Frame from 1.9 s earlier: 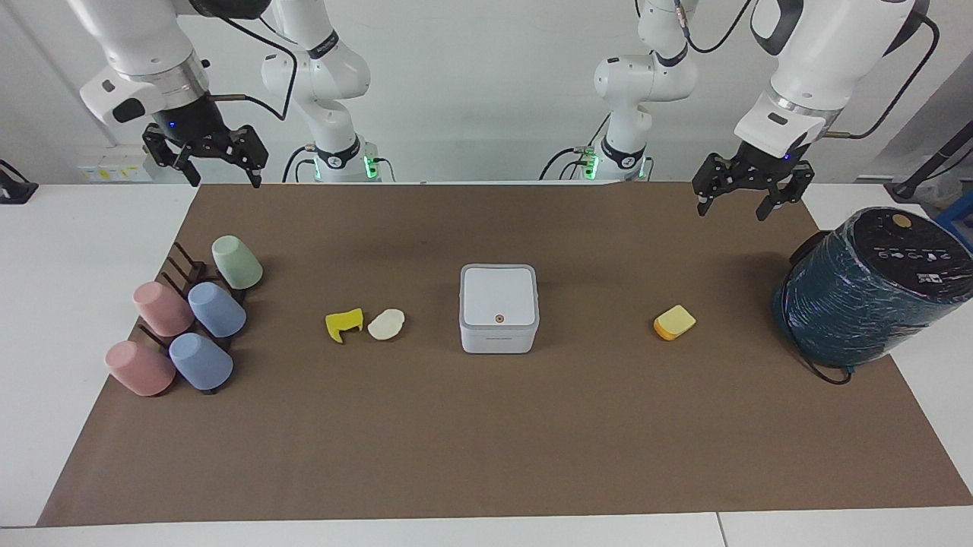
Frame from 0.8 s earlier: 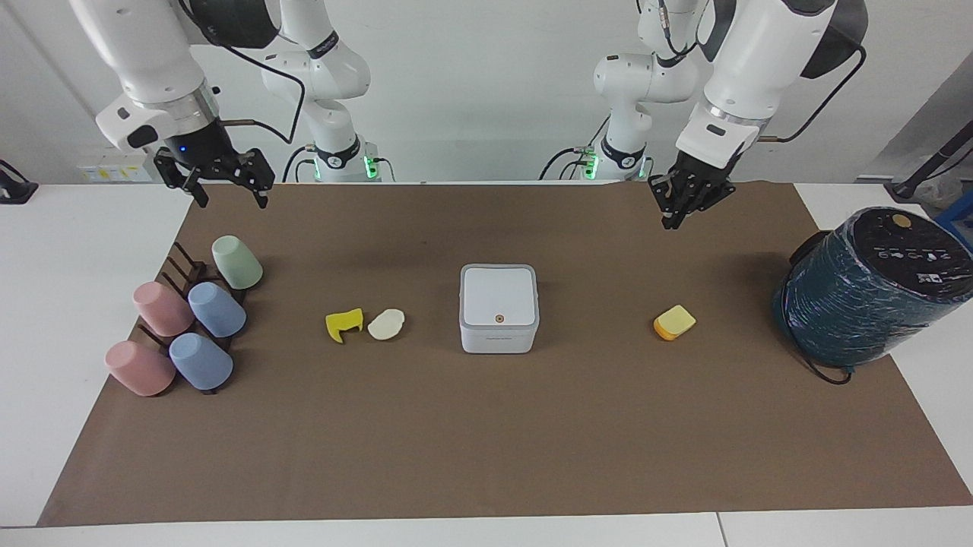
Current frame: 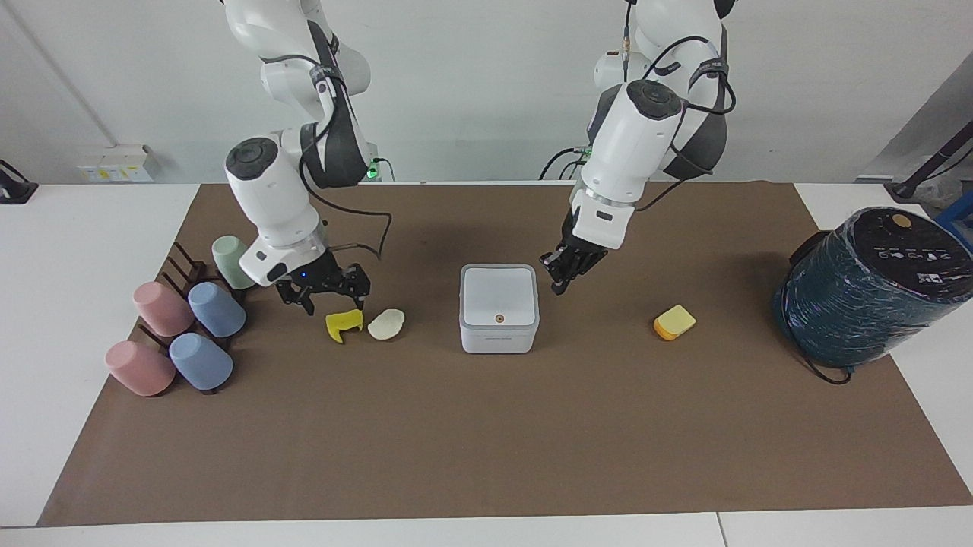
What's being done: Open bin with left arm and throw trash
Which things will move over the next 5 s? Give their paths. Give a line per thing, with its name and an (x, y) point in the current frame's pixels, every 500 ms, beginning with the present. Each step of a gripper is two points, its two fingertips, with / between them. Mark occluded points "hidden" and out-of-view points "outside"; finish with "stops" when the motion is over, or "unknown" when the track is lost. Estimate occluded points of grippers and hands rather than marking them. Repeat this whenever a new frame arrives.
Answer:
yellow peel scrap: (344, 324) (344, 324) (344, 324) (344, 324) (346, 322) (340, 308) (443, 298) (494, 299) stops
robot's left gripper: (559, 292)/(559, 292) (518, 303)/(518, 303) (503, 310)/(504, 310) (535, 297)/(535, 297) (635, 311)/(640, 310) (674, 330)/(715, 324) (661, 323)/(703, 320) (652, 321)/(690, 314) (655, 328)/(691, 319) (673, 328)/(680, 326) (666, 328)/(670, 326)
robot's right gripper: (313, 312)/(359, 307) (320, 327)/(364, 323) (310, 326)/(352, 319) (317, 326)/(357, 318) (331, 326)/(344, 324) (327, 292)/(327, 292) (426, 290)/(427, 290) (485, 298)/(486, 298) (476, 296)/(492, 294) (439, 294)/(484, 289) (335, 322)/(382, 317)

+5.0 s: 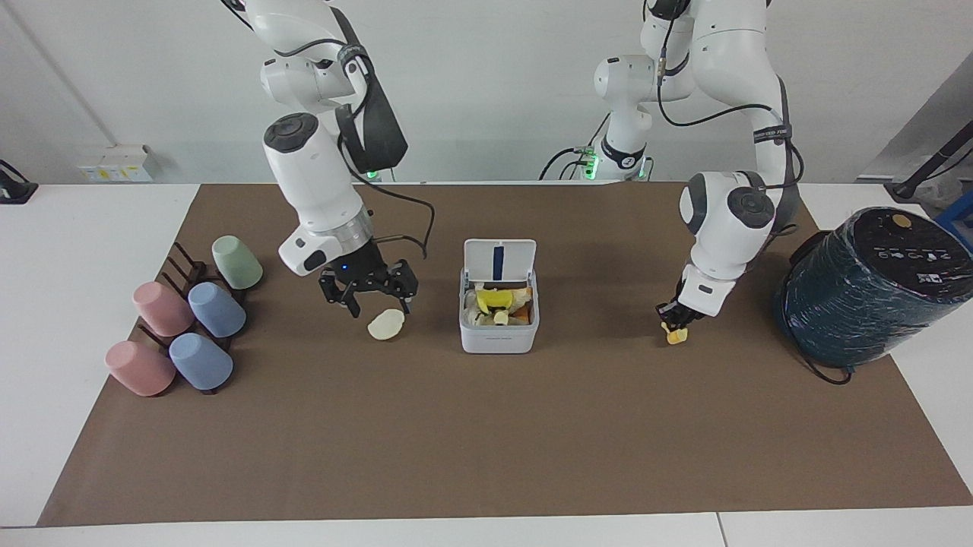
pale oval slice: (386, 324) (386, 324) (386, 324) (385, 324) (384, 322) (383, 308) (382, 299) (384, 297) (415, 292) (465, 292) (500, 303)
yellow-orange chunk: (675, 330) (601, 310) (516, 305) (501, 309) (501, 310) (505, 306) stops
robot's left gripper: (667, 328)/(672, 327) (566, 301)/(570, 300) (505, 300)/(508, 299) (497, 310)/(501, 309) (494, 315)/(501, 312) (488, 316)/(501, 312) (480, 310)/(517, 297) (489, 298)/(529, 283) (575, 289)/(616, 271) (695, 268)/(743, 259) (748, 251)/(801, 250)
robot's right gripper: (338, 322)/(385, 317) (338, 328)/(378, 320) (355, 324)/(389, 317) (377, 325)/(385, 324) (381, 314)/(382, 314) (379, 299)/(380, 298) (378, 299)/(380, 298) (378, 299)/(380, 298) (406, 285)/(407, 285) (494, 296)/(495, 296) (498, 302)/(500, 302)

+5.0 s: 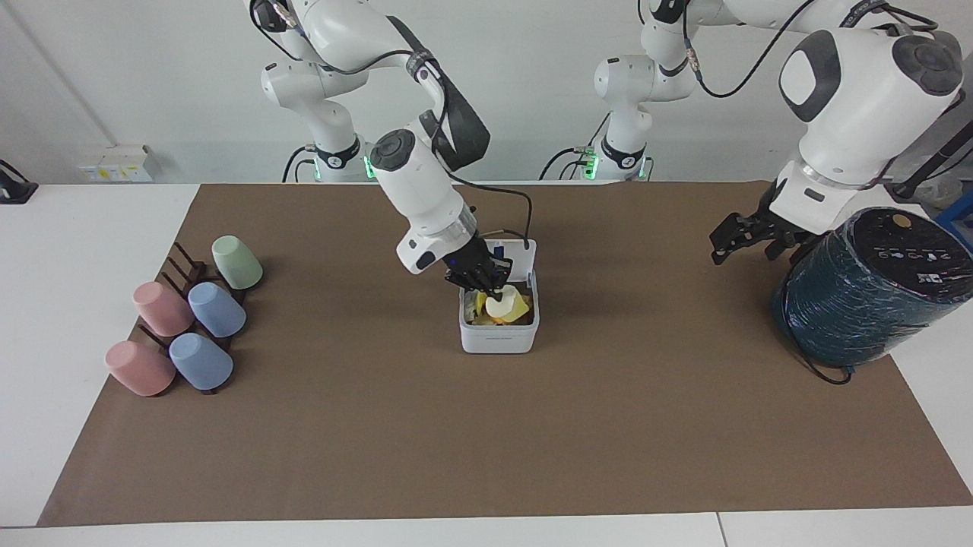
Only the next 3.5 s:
robot's left gripper: (746, 251)/(800, 251) (759, 249)/(813, 250) (750, 256)/(805, 258) (752, 254)/(806, 256) (744, 238)/(798, 241) (725, 211)/(777, 214) (713, 225)/(765, 227) (738, 228)/(788, 227)
robot's right gripper: (498, 302)/(500, 302) (496, 306)/(498, 306) (489, 303)/(509, 303) (483, 283)/(517, 281) (417, 273)/(464, 271) (278, 237)/(332, 241) (197, 170)/(253, 174) (204, 176)/(260, 179)

